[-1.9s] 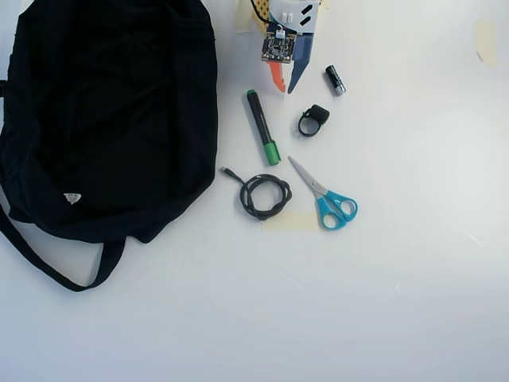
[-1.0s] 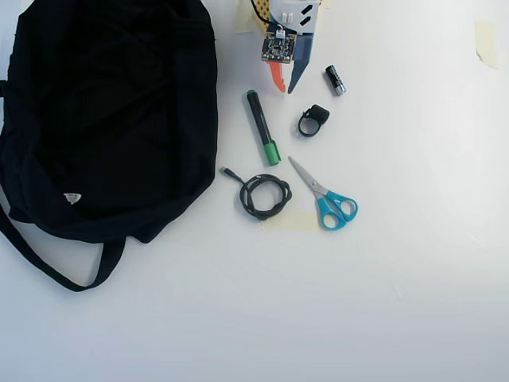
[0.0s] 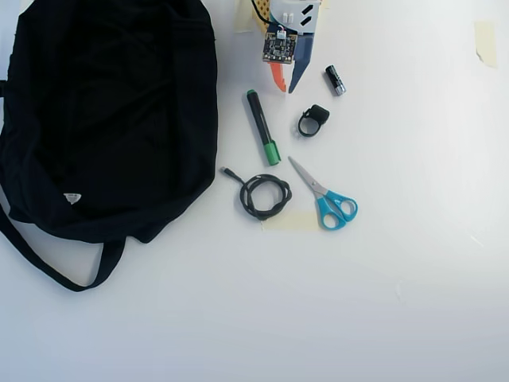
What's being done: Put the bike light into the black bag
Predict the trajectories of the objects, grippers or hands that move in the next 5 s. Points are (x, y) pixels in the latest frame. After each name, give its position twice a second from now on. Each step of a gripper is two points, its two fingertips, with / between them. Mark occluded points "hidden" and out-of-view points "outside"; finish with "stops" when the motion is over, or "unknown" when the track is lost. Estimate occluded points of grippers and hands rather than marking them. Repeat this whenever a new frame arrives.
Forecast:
gripper: (288, 89)/(288, 89) (317, 109)/(317, 109) (342, 141)/(342, 141) (342, 168)/(342, 168) (335, 146)/(335, 146) (334, 116)/(334, 116) (311, 112)/(307, 121) (310, 123)/(305, 134) (310, 127)/(305, 137) (313, 132)/(308, 142) (316, 125)/(311, 136)

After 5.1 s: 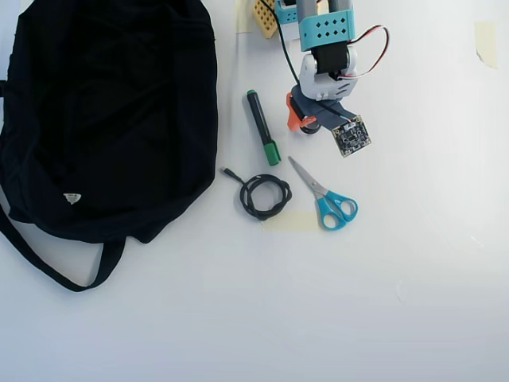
black bike light with ring strap: (314, 118) (315, 115) (318, 115) (314, 113) (285, 99) (255, 84) (187, 82) (106, 68) stops
gripper: (315, 124)/(310, 135) (313, 127)/(309, 136) (313, 127)/(313, 127) (321, 127)/(321, 127) (298, 134)/(298, 135) (245, 96)/(245, 96) (178, 97)/(178, 97) (93, 71)/(92, 71) (187, 111)/(180, 110) (299, 103)/(299, 103) (292, 97)/(292, 97)

